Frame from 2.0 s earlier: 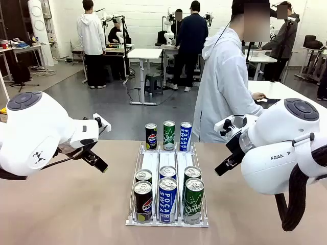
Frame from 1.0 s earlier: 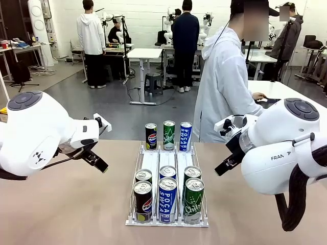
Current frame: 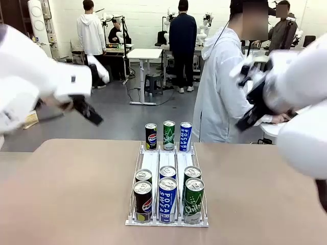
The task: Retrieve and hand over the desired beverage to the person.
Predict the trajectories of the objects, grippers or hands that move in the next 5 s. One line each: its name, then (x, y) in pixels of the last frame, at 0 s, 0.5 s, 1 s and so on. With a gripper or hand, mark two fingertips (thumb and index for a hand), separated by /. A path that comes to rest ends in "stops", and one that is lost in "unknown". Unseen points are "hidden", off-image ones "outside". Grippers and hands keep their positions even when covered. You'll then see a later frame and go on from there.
black serving tray: (266, 106) (264, 105) (262, 105) (251, 105) (229, 104) (200, 100) (181, 97) (177, 100) (172, 102) (166, 103) (164, 104)
hand on the left: (282, 118)/(290, 119) (271, 114)/(278, 116) (259, 109)/(266, 113) (233, 109)/(231, 110) (201, 105)/(197, 106) (169, 96)/(166, 99) (148, 90)/(146, 95) (144, 90)/(141, 96) (134, 90)/(132, 99) (128, 93)/(126, 102) (125, 94)/(123, 103)
hand on the right: outside outside (263, 94)/(271, 94) (263, 97)/(269, 98) (249, 99)/(254, 100) (227, 96)/(229, 100) (215, 94)/(215, 99) (217, 97)/(218, 103) (214, 96)/(214, 102) (206, 95)/(206, 103) (203, 97)/(203, 104)
robot's left gripper: (101, 123)/(84, 107) (95, 91)/(75, 69) (96, 98)/(81, 86) (11, 73)/(16, 84) (1, 77)/outside stops
robot's right gripper: (253, 108)/(233, 126) (278, 60)/(252, 84) (282, 85)/(261, 96) outside outside outside stops

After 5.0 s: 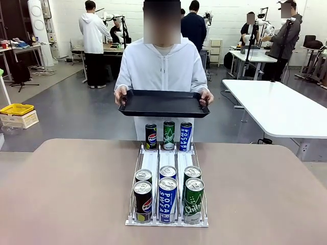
green Chilsung can: (169, 135) (169, 135) (169, 135) (169, 135) (169, 129) (169, 113) (169, 97) (168, 97) (168, 121) (168, 135) (168, 135)
hand on the left: (125, 94)/(123, 103) (128, 94)/(127, 101) (133, 97)/(131, 103) (134, 99)/(132, 105) (133, 100)/(132, 105) (133, 100)/(132, 106) (133, 101)/(132, 106) (133, 101)/(132, 107) stops
hand on the right: (203, 97)/(203, 104) (202, 97)/(204, 103) (205, 99)/(209, 100) (181, 108)/(186, 110) (166, 114)/(172, 121) (167, 96)/(173, 103) (168, 79)/(173, 86) (167, 79)/(173, 86) (166, 105)/(172, 112) (164, 120)/(172, 128) (191, 103)/(198, 107)

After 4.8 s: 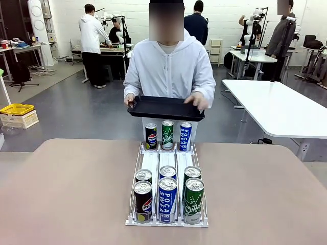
black serving tray: (166, 108) (166, 110) (165, 110) (166, 109) (168, 106) (168, 102) (169, 100) stops
hand on the left: (131, 101)/(130, 107) (130, 103)/(130, 109) (129, 104)/(129, 110) (130, 103)/(130, 109) (132, 101)/(132, 107) (133, 96)/(133, 103) (136, 94)/(134, 100) (139, 91)/(135, 98) (137, 91)/(134, 98) (136, 92)/(133, 98) (135, 92)/(132, 99)
hand on the right: (185, 102)/(195, 105) (201, 105)/(202, 112) (199, 106)/(200, 112) outside outside outside outside outside outside outside outside
robot's right gripper: outside outside (237, 161)/(209, 155) (224, 153)/(193, 153) (223, 153)/(193, 153) (223, 153)/(193, 153) (222, 153)/(192, 153) (220, 162)/(189, 164) (215, 180)/(184, 175) (215, 180)/(183, 175) (213, 183)/(183, 181)

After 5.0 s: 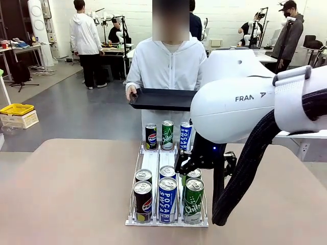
green Chilsung can: (194, 201) (194, 201) (194, 201) (194, 201) (194, 201) (194, 201) (194, 201) (195, 198) (195, 184) (201, 133) (196, 93)
green Chilsung can: (192, 188) (192, 188) (192, 188) (192, 188) (192, 188) (192, 188) (192, 188) (192, 189) (193, 196) (194, 201) (194, 201)
robot's right gripper: (213, 183)/(183, 181) (208, 185)/(179, 183) (209, 188)/(179, 186) (212, 188)/(183, 186) (212, 191)/(183, 189) (209, 188)/(180, 186) (193, 190)/(193, 190) (198, 192)/(190, 191) (203, 186)/(184, 184) (210, 123)/(188, 122) (205, 82)/(184, 81)

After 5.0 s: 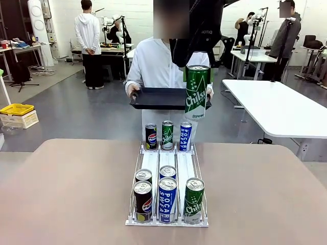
black serving tray: (171, 99) (170, 96) (166, 103) (165, 114) (162, 120) (160, 120) (163, 120) (166, 120) (168, 121) stops
green Chilsung can: (196, 93) (193, 93) (193, 93) (194, 93) (194, 93) (194, 93) (192, 94) (189, 97) (182, 106) stops
hand on the left: (138, 89)/(133, 96) (135, 89)/(133, 95) (128, 93)/(124, 101) (121, 101)/(117, 109) (117, 106)/(115, 113) (114, 107)/(112, 113) (116, 106)/(114, 113) (120, 105)/(117, 112) (122, 105)/(120, 111) stops
hand on the right: (208, 91)/(209, 97) (207, 90)/(207, 97) (209, 94)/(210, 104) (211, 102)/(214, 112) (209, 106)/(213, 115) (207, 106)/(211, 116) (210, 106)/(214, 116) (215, 107)/(218, 117) stops
robot's right gripper: (205, 82)/(184, 81) (202, 82)/(182, 81) (202, 82)/(182, 81) (202, 83)/(182, 81) (202, 83)/(182, 81) (202, 83)/(182, 81) (203, 84)/(183, 82) (196, 89)/(180, 86) (187, 100)/(173, 98) (187, 100)/(171, 98) (194, 98)/(169, 95)

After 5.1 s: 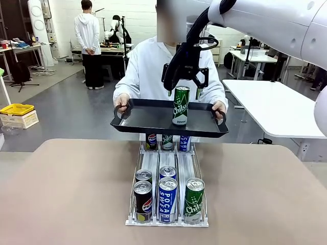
black serving tray: (170, 118) (171, 110) (173, 97) (170, 96) (167, 98) (167, 104) (167, 105) stops
green Chilsung can: (181, 106) (181, 99) (181, 86) (178, 86) (175, 88) (174, 95) (174, 96) stops
blue Pocari Sweat can: (185, 137) (185, 137) (185, 137) (185, 137) (185, 137) (185, 137) (185, 137) (185, 137) (185, 137) (186, 124) (186, 102)
hand on the left: (124, 105)/(122, 110) (126, 97)/(124, 104) (131, 88)/(130, 93) (133, 87)/(131, 93) (134, 90)/(132, 96) (134, 97)/(133, 104) stops
hand on the right: (214, 109)/(219, 116) (215, 101)/(219, 109) (212, 89)/(215, 97) (205, 89)/(208, 96) (201, 93)/(203, 98) (199, 101)/(202, 105) (201, 101)/(204, 106) (202, 95)/(205, 97) (189, 112)/(196, 119) (184, 107)/(191, 116) (187, 84)/(191, 92)
robot's right gripper: (194, 98)/(169, 95) (199, 74)/(171, 71) (217, 70)/(182, 65) (256, 111)/(221, 118) (255, 110)/(220, 117) (255, 109)/(221, 116) outside/(309, 87) outside outside outside outside

